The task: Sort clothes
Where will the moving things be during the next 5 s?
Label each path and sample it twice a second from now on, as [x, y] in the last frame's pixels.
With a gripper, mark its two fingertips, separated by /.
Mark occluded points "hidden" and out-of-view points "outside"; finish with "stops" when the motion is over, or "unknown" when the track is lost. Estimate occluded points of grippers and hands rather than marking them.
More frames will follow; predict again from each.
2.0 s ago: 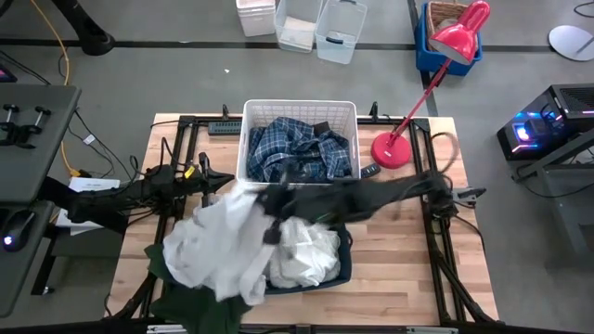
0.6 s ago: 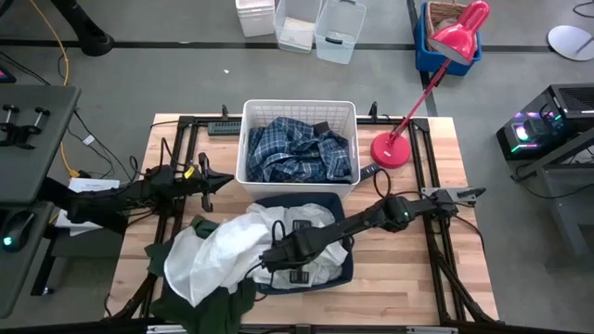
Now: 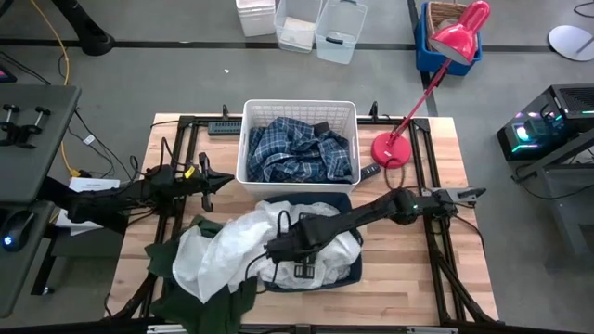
white garment: [237, 250] [236, 250] [236, 250] [239, 248] [253, 240] [271, 235] [314, 232] [341, 238] [331, 240] [330, 244] [335, 248]
right gripper: [283, 239]/[285, 258] [278, 219]/[281, 250] [239, 228]/[244, 262] [248, 239]/[258, 263] [257, 244]/[260, 249] [271, 225]/[272, 230] [325, 199]/[326, 202] [334, 203]/[336, 207] [310, 237]/[313, 242] [298, 254]/[304, 263] [293, 260]/[304, 276]

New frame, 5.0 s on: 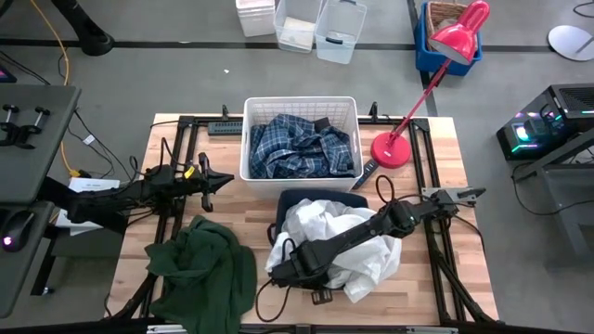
white garment: [335, 248] [349, 237] [362, 226] stops
dark blue basket: [320, 240] [332, 234] [344, 227] [350, 224] stops
left gripper: [235, 177]/[235, 175] [235, 177]/[235, 175] [235, 177]/[235, 175] [235, 177]/[235, 175] [235, 177]/[235, 175] [235, 177]/[235, 175] [235, 177]/[235, 175] [233, 174]/[233, 172] [229, 186]/[231, 183] [222, 231]/[231, 224] [202, 273]/[228, 261]
right gripper: [293, 260]/[304, 276] [314, 249]/[322, 260] [335, 239]/[339, 245] [344, 226]/[346, 235] [320, 205]/[318, 225] [259, 230]/[257, 247] [243, 238]/[244, 253] [276, 212]/[273, 229] [335, 192]/[326, 206] [350, 193]/[340, 203] [353, 197]/[343, 207]

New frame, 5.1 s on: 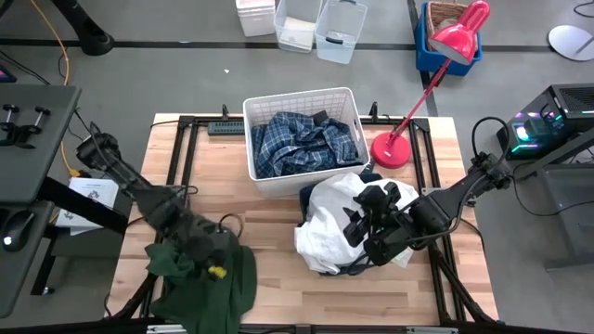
dark green garment: [202, 277] [203, 277] [209, 274] [240, 248] [250, 132] [291, 93] [317, 123] [315, 132] stops
left gripper: [198, 282]/[227, 268] [202, 287]/[229, 272] [218, 281]/[226, 275] [244, 248]/[247, 244] [242, 135]/[242, 130] [280, 91]/[280, 86] [311, 123]/[314, 118] [303, 144]/[314, 125] [270, 166]/[277, 148] [247, 180]/[248, 171] [239, 181]/[240, 177]

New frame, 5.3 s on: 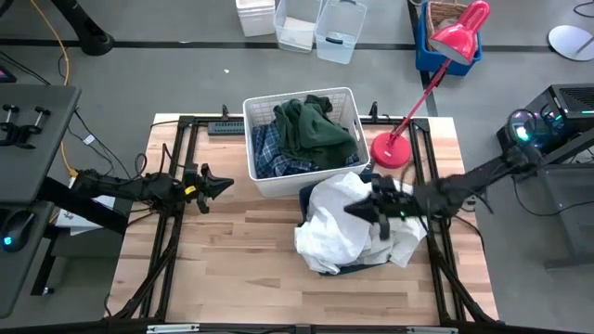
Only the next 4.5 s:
right gripper: [344, 207]/[343, 210] [351, 202]/[351, 205] [359, 197]/[359, 200] [365, 192]/[365, 194] [371, 186]/[371, 189] [377, 181]/[377, 184] stops

